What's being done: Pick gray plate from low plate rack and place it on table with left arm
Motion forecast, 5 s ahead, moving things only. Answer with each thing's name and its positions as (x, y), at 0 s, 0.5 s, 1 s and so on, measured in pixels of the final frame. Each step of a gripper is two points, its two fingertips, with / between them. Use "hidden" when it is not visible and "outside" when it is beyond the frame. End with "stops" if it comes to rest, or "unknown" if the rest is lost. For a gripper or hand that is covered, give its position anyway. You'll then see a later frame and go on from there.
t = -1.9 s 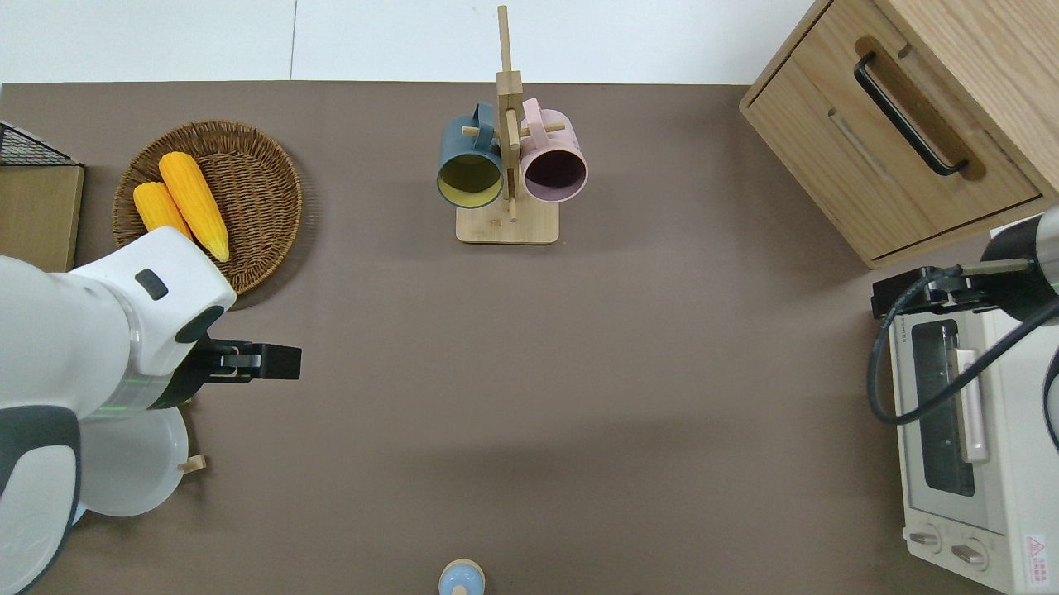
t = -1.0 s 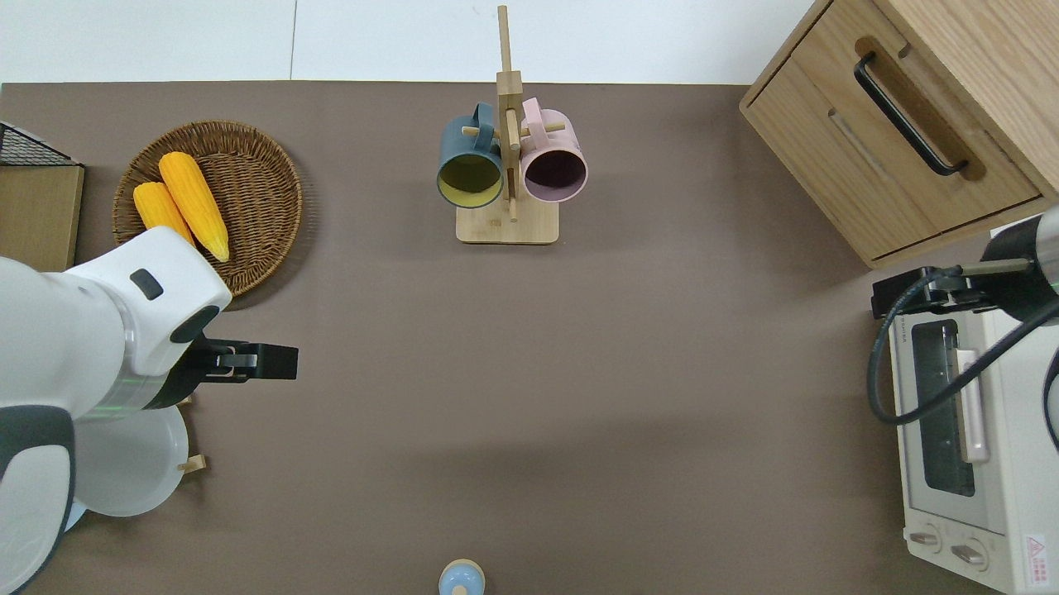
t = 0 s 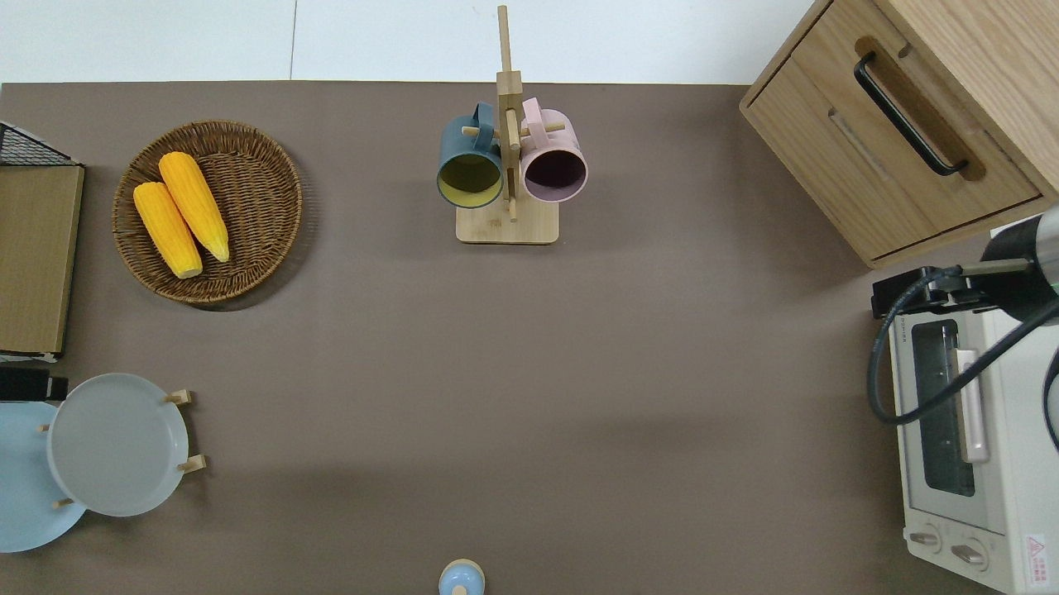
robot's left gripper: (62, 392)/outside (42, 405)/outside (66, 414)/outside (90, 430)/(6, 431) (105, 442)/(24, 442) (109, 443)/(30, 444) (123, 445)/(47, 445) (113, 445)/(69, 446) (93, 446)/(85, 446) (86, 445)/(80, 445) (69, 443)/(63, 443)

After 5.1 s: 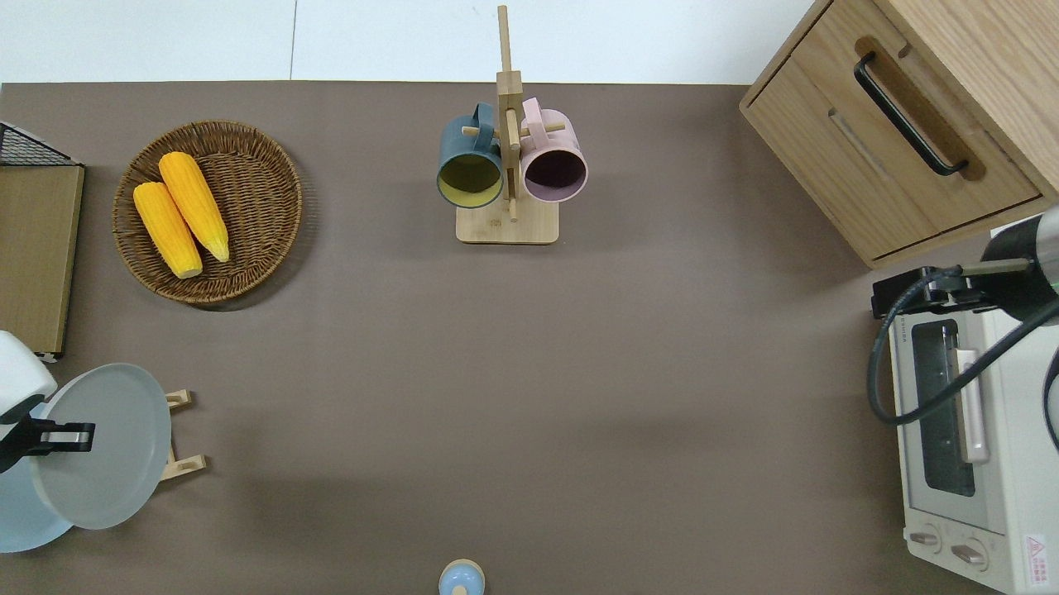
gray plate: (101, 446) (126, 449) (193, 445) (240, 442) (270, 439) (299, 437) (310, 435) (311, 433) (312, 430) (317, 428) (320, 424)
robot's left gripper: (72, 443)/(66, 443) (97, 447)/(90, 447) (166, 442)/(161, 443) (221, 437)/(216, 438) (262, 432)/(258, 433) (283, 433)/(280, 434) (266, 435)/(264, 435) (273, 429)/(270, 429) (282, 430)/(279, 430) (288, 428)/(286, 428) (297, 424)/(294, 424)

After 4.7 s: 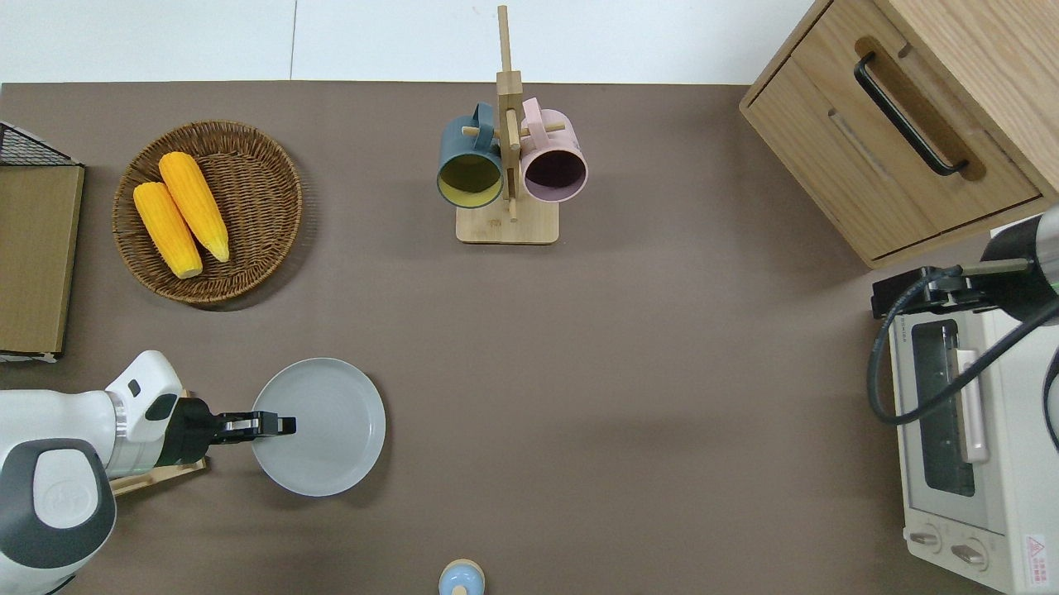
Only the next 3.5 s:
robot's left gripper: (292, 426)/(289, 427) (303, 423)/(288, 425) (305, 420)/(262, 424) (285, 407)/(237, 405) (271, 394)/(213, 390) (232, 382)/(160, 384) (182, 373)/(93, 380) (201, 372)/(108, 377)

